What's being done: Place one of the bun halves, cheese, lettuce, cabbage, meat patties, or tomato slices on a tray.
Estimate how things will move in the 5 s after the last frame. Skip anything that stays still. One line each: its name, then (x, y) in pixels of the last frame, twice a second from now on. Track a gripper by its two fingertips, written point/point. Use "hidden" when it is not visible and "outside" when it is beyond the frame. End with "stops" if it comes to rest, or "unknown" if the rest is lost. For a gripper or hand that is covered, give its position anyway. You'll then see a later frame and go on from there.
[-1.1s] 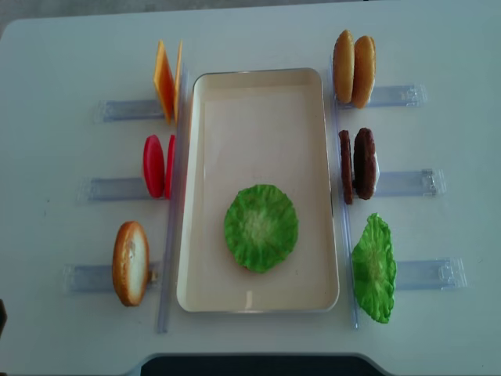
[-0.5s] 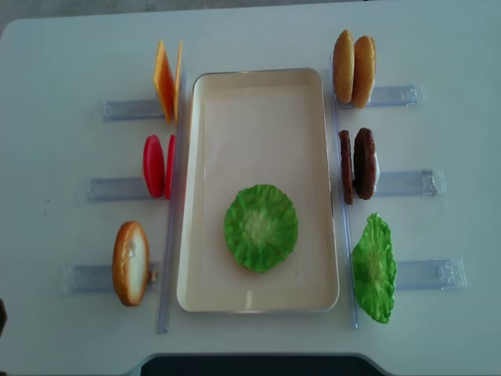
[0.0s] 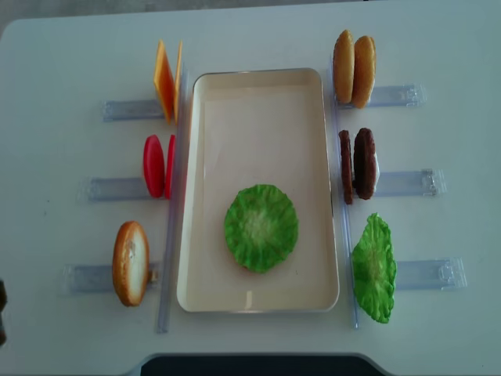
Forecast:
red tomato slice: (170, 167) (170, 167) (170, 167) (170, 167) (170, 167) (170, 167) (170, 165) (172, 144) (181, 162) (197, 201) (256, 190)
black robot gripper: (4, 296)/(2, 337) (51, 164)/(45, 186) (93, 103)/(85, 133) (187, 130)/(169, 150) (186, 143)/(164, 153) (184, 164)/(163, 166) (175, 163)/(167, 164) (175, 138)/(168, 141) (181, 158)/(176, 163) (194, 201)/(191, 206) (250, 190)/(247, 195)

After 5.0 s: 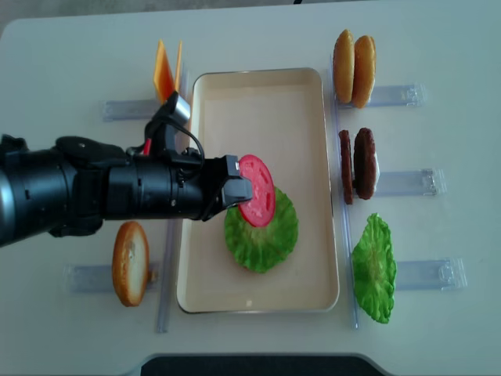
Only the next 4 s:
red tomato slice: (256, 190) (270, 214) (266, 220) (263, 226) (259, 233) stops
black robot gripper: (250, 190)/(247, 195) (264, 212)/(261, 217) (240, 213)/(236, 219) (217, 214)/(211, 221) (193, 215)/(186, 222) (72, 180)/(56, 208) (15, 245)/(9, 278) (3, 320)/(3, 356) outside

